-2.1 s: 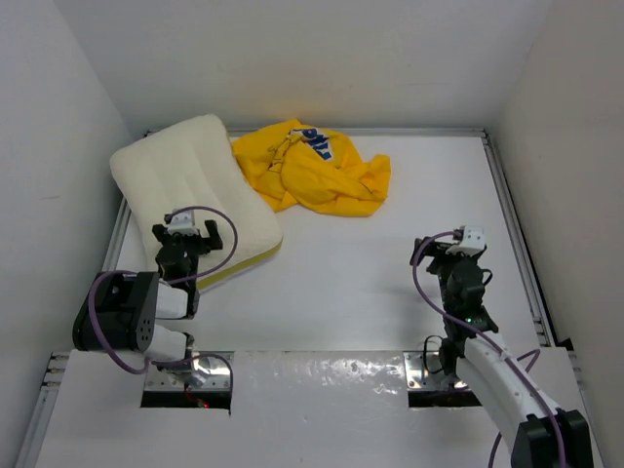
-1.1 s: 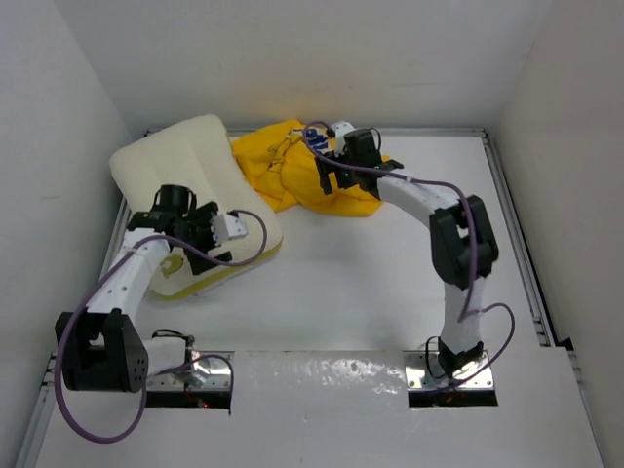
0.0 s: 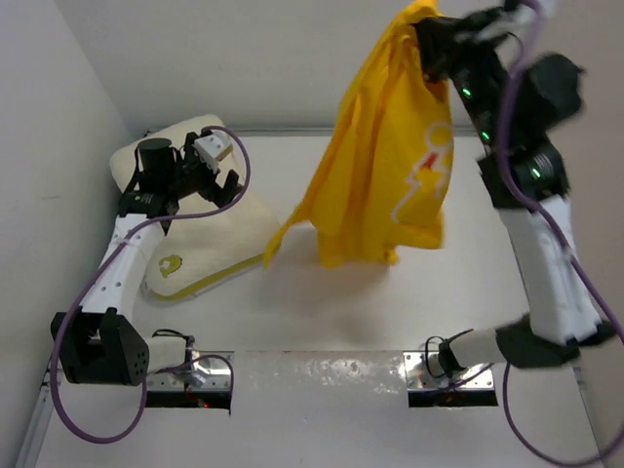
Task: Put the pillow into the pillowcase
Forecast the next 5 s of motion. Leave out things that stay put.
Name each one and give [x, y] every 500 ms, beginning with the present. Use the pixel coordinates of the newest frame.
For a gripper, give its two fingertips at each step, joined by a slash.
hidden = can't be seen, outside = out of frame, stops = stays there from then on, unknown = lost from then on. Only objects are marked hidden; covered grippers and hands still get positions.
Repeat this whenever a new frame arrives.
cream foam pillow: [193, 207] [193, 207] [193, 207] [193, 207] [193, 206] [201, 199] [212, 192] [211, 196] [209, 203] [210, 241] [210, 240]
yellow printed pillowcase: [382, 156] [355, 239] [356, 239] [357, 239] [357, 239] [357, 239] [357, 239] [357, 239] [358, 239] [367, 228] [369, 217]
robot's left gripper: [218, 161]/[243, 186] [219, 165]/[244, 189] [222, 188]/[244, 210] [207, 198]/[231, 223] [201, 253]/[211, 278] [215, 251]/[216, 253] [243, 172]/[261, 201] [171, 177]/[200, 189] [187, 211]/[189, 212] [185, 206]/[203, 232] [245, 180]/[250, 207]
robot's right gripper: [414, 19]/[416, 18] [381, 178]/[387, 178] [390, 258]/[418, 261] [341, 224]/[364, 211] [318, 264]/[328, 250] [318, 252]/[318, 252] [334, 227]/[354, 211] [319, 268]/[336, 249] [332, 242]/[332, 242] [366, 163]/[367, 162] [361, 164]/[362, 164]

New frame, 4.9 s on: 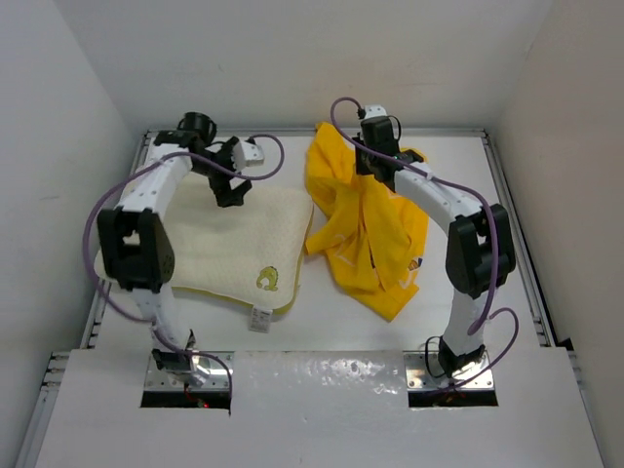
cream foam pillow: [210, 241] [210, 239] [209, 243] [230, 249] [251, 254] [248, 247] [243, 247] [242, 248] [242, 249] [246, 243] [251, 238]
yellow printed pillowcase: [369, 217] [369, 217] [369, 216] [370, 214] [370, 212] [371, 202] [369, 200] [369, 198] stops
robot's left gripper: [235, 174]/[243, 204] [252, 198]/[253, 212] [244, 193]/[245, 196] [300, 211]/[301, 214] [287, 218]/[289, 220] [275, 199]/[277, 201] [263, 197]/[265, 199] [260, 202]/[263, 204] [262, 206]/[264, 208] [268, 203]/[271, 205] [278, 193]/[280, 194]
robot's right gripper: [362, 162]/[363, 162] [359, 173]/[360, 173] [350, 162]/[351, 161] [330, 155]/[331, 155] [331, 166]/[332, 165] [339, 189]/[340, 189] [325, 170]/[349, 152] [341, 206]/[351, 201] [335, 211]/[346, 207] [350, 205]/[351, 205] [348, 233]/[349, 232]

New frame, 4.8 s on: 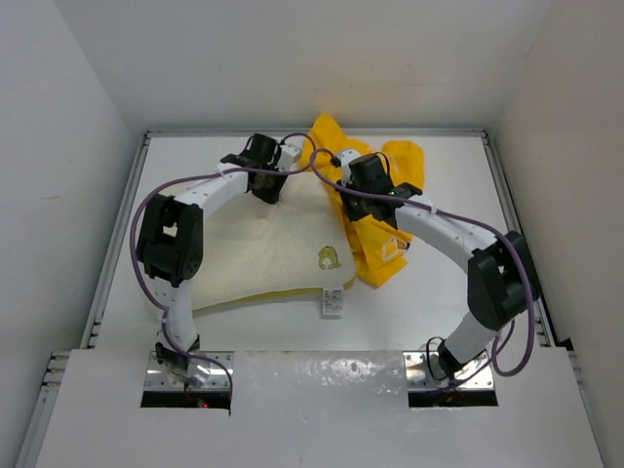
cream foam pillow: [249, 240] [253, 237] [258, 233] [260, 232] [260, 232] [260, 231] [260, 223] [262, 215] [278, 206] [282, 210] [286, 212]
yellow printed pillowcase: [371, 196] [371, 194] [372, 191] [375, 190] [375, 190] [376, 190] [378, 186] [382, 184] [399, 194] [403, 197] [405, 199]
robot's left gripper: [274, 199]/[277, 200] [278, 193]/[281, 195] [277, 186]/[285, 189] [288, 139]/[297, 158] [300, 251]/[298, 287] [304, 263]/[304, 266] [316, 246]/[317, 249] [309, 226]/[310, 228] [324, 224]/[325, 226] [324, 234]/[326, 237] [329, 186]/[345, 212]
robot's right gripper: [345, 210]/[346, 210] [348, 265]/[355, 260] [367, 230]/[373, 228] [386, 245]/[397, 245] [378, 240]/[397, 245] [380, 255]/[382, 255] [380, 236]/[381, 236] [380, 244]/[381, 244] [358, 241]/[359, 241] [362, 252]/[384, 255] [376, 186]/[392, 186]

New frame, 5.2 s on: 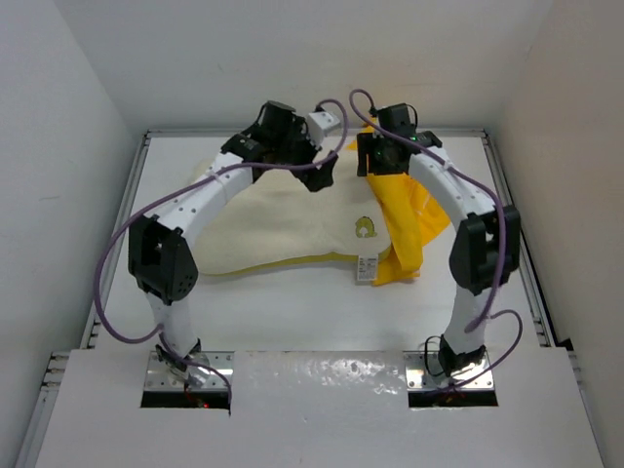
cream foam pillow: [287, 213] [287, 213] [291, 217] [303, 232] [303, 234] [302, 237] [301, 234] [297, 233] stops
yellow printed pillowcase: [406, 200] [406, 202] [407, 203] [415, 200] [417, 198] [417, 200] [417, 205] [416, 203] stops
robot's left gripper: [311, 158]/[332, 182] [298, 168]/[316, 186] [311, 185]/[312, 187] [315, 200]/[316, 202] [314, 202]/[315, 204] [315, 204]/[316, 205] [315, 197]/[317, 199] [317, 194]/[319, 194] [312, 174]/[327, 181] [345, 182]/[346, 202] [338, 259]/[330, 290]
robot's right gripper: [361, 172]/[382, 171] [356, 167]/[373, 167] [365, 172]/[366, 172] [366, 171]/[367, 171] [369, 166]/[375, 166] [372, 157]/[373, 157] [355, 181]/[356, 181] [329, 214]/[349, 209] [389, 192]/[391, 192] [414, 233]/[442, 238] [417, 258]/[450, 262]

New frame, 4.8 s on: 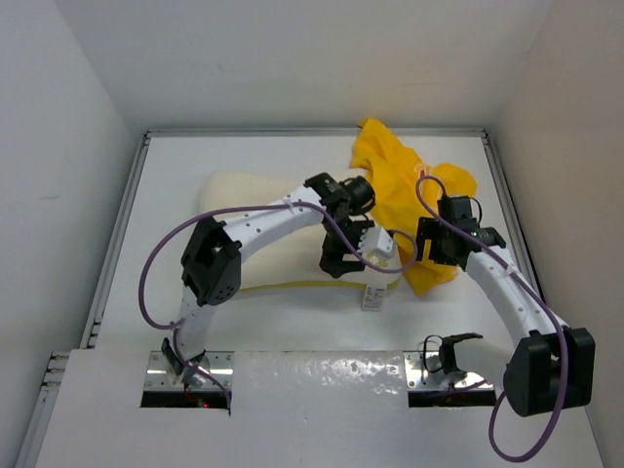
cream foam pillow: [294, 231] [294, 230] [295, 229] [296, 226] [296, 226] [297, 219] [299, 208] [305, 186] [311, 193] stops
yellow printed pillowcase: [414, 201] [414, 200] [414, 200] [414, 194] [414, 194] [415, 194] [417, 194] [425, 200] [426, 204] stops
robot's left gripper: [345, 251]/[337, 277] [336, 261]/[335, 269] [341, 258]/[342, 261] [345, 252]/[346, 254] [345, 252]/[346, 254] [346, 250]/[346, 253] [346, 232]/[347, 234] [340, 218]/[341, 220] [350, 227]/[351, 228] [352, 219]/[361, 235] [302, 155]/[320, 175]
robot's right gripper: [420, 256]/[455, 260] [417, 258]/[437, 260] [420, 257]/[421, 257] [412, 260]/[445, 263] [425, 260]/[438, 260] [426, 251]/[427, 251] [400, 259]/[401, 259] [396, 276]/[397, 276] [382, 248]/[385, 247] [384, 234]/[403, 232] [391, 192]/[423, 197]

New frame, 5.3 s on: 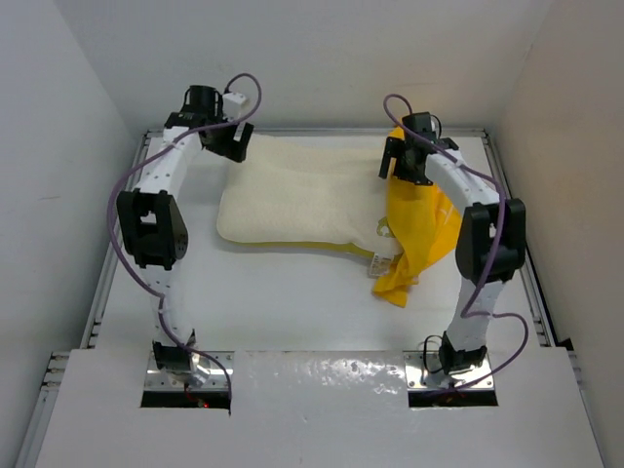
cream foam pillow: [311, 196] [309, 198] [300, 226] [252, 275] [250, 279] [250, 279] [250, 278] [262, 277] [300, 280] stops
yellow printed pillowcase: [426, 208] [422, 206] [417, 181] [371, 181] [357, 181] [355, 181] [354, 178] [343, 177] [297, 170] [286, 171] [288, 171]
robot's left gripper: [223, 147]/[248, 159] [236, 184]/[253, 194] [239, 238]/[249, 255] [273, 171]/[279, 197] [269, 149]/[276, 155] [262, 161]/[280, 172] [266, 177]/[276, 182] [261, 182]/[262, 182] [225, 208]/[237, 215] [259, 149]/[275, 167] [291, 180]/[297, 187]
robot's right gripper: [386, 177]/[416, 183] [367, 182]/[389, 183] [331, 177]/[349, 175] [283, 204]/[299, 193] [289, 193]/[316, 176] [328, 199]/[360, 192] [327, 251]/[358, 251] [340, 227]/[341, 228] [321, 198]/[334, 198] [317, 199]/[343, 197] [326, 225]/[352, 224]

